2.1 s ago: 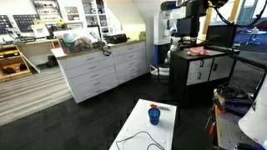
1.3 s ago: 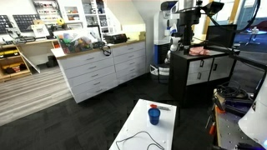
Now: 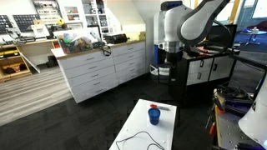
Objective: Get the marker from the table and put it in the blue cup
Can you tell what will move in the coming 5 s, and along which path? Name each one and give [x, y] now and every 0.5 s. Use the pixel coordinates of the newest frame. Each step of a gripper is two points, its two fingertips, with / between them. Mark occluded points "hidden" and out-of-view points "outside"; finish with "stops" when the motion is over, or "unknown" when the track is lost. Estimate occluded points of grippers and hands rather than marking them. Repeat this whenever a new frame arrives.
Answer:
gripper: [174, 75]/[173, 83] [167, 78]/[166, 86] [159, 81]/[158, 89] [155, 85]/[153, 93] [154, 89]/[152, 97] [155, 92]/[153, 100] [154, 92]/[151, 100] [156, 94]/[154, 102] [159, 96]/[156, 104] [160, 99]/[157, 108] [158, 100]/[155, 108]

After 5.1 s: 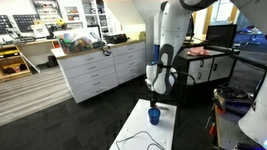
marker with red cap: [159, 108] [159, 108] [159, 108] [158, 108] [156, 106] [152, 98] [148, 90] [146, 84] [145, 81] [143, 79] [144, 80]
gripper: [157, 100]/[154, 108] [155, 102]/[152, 108] [152, 104]/[151, 106] [152, 104]/[151, 106] [150, 104]/[149, 105] [145, 94]/[144, 96] [141, 85]/[140, 87] [139, 78]/[137, 80] [139, 75]/[137, 76] [137, 71]/[135, 73] [137, 71]/[135, 72]

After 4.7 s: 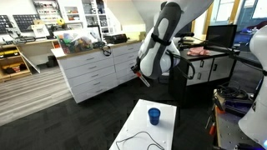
marker with red cap: [143, 79] [144, 81] [148, 82] [149, 84] [151, 86] [153, 88] [154, 91] [150, 89] [148, 89] [147, 91] [146, 92]
gripper: [137, 70]/[135, 72] [138, 71]/[136, 73] [142, 72]/[139, 73] [143, 73]/[141, 75] [145, 73]/[142, 75] [148, 75]/[145, 77] [150, 78]/[147, 79] [148, 77]/[145, 78] [147, 80]/[144, 81] [145, 81]/[142, 81] [146, 82]/[143, 83]

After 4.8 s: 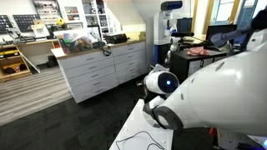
marker with red cap: [146, 92] [147, 93] [147, 94] [148, 97] [151, 101] [153, 105] [153, 105] [152, 110] hidden hidden [155, 111]
gripper: [145, 81]/[143, 82] [145, 83]/[142, 84] [145, 83]/[142, 84] [147, 85]/[144, 86] [149, 89]/[146, 90] [149, 92]/[146, 93] [149, 90]/[146, 91] [149, 90]/[144, 92] [151, 86]/[140, 90] [151, 76]/[137, 80] [148, 67]/[133, 72]

